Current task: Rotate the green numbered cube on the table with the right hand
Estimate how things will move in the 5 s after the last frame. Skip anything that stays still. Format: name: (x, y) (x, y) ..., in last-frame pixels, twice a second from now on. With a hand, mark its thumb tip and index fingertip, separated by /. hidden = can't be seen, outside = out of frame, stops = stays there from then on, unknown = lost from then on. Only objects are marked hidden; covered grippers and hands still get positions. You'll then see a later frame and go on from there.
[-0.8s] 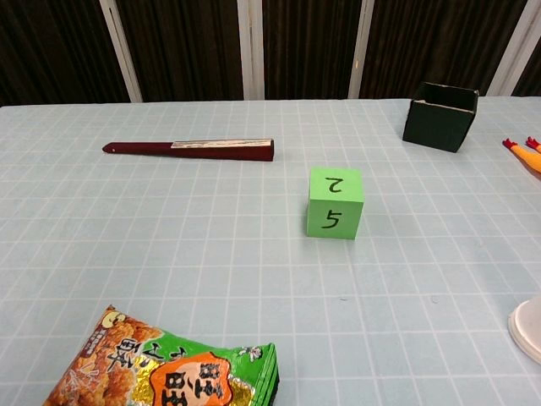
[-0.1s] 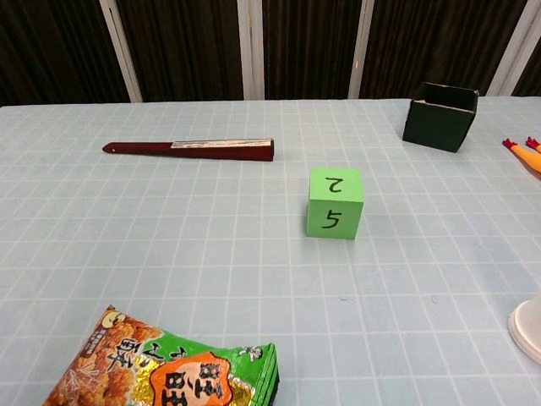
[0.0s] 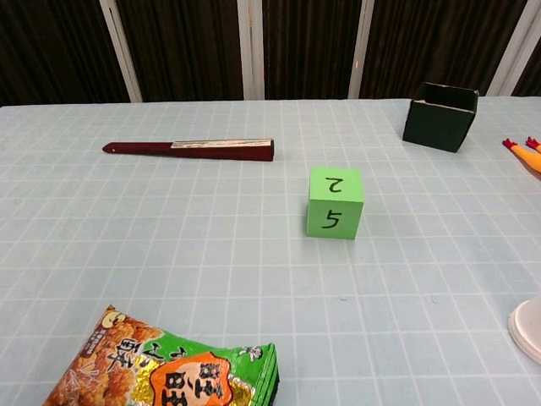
green numbered cube: (334, 203) (334, 203) (334, 203) (334, 203) (334, 203) (334, 203) (334, 203) (342, 202) (356, 203) (370, 203) (388, 202)
right robot hand: outside outside (435, 135)/(391, 112) (366, 157)/(329, 141) (302, 184)/(274, 173) (309, 200)/(284, 190) (322, 206)/(297, 199) (340, 210)/(314, 205) (366, 212)/(339, 210) (394, 218)/(364, 219) (430, 222)/(396, 223)

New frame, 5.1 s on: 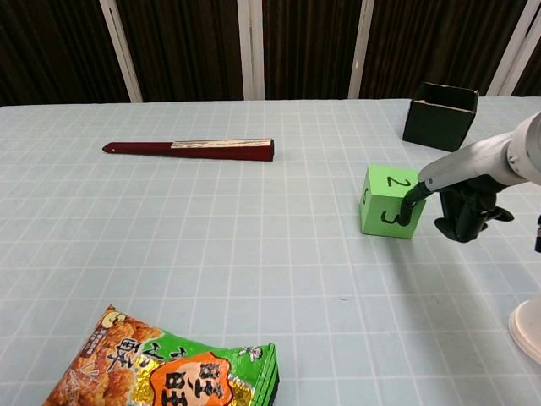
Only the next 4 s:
green numbered cube: (391, 201) (395, 199) (393, 187) (392, 181) (401, 188) (395, 183) stops
right robot hand: (437, 222)/(403, 223) (462, 213)/(429, 215) (445, 196)/(416, 203) (453, 186)/(423, 191) (460, 184)/(433, 190) (445, 184)/(422, 190) (444, 158)/(423, 166) (524, 91)/(515, 40) outside

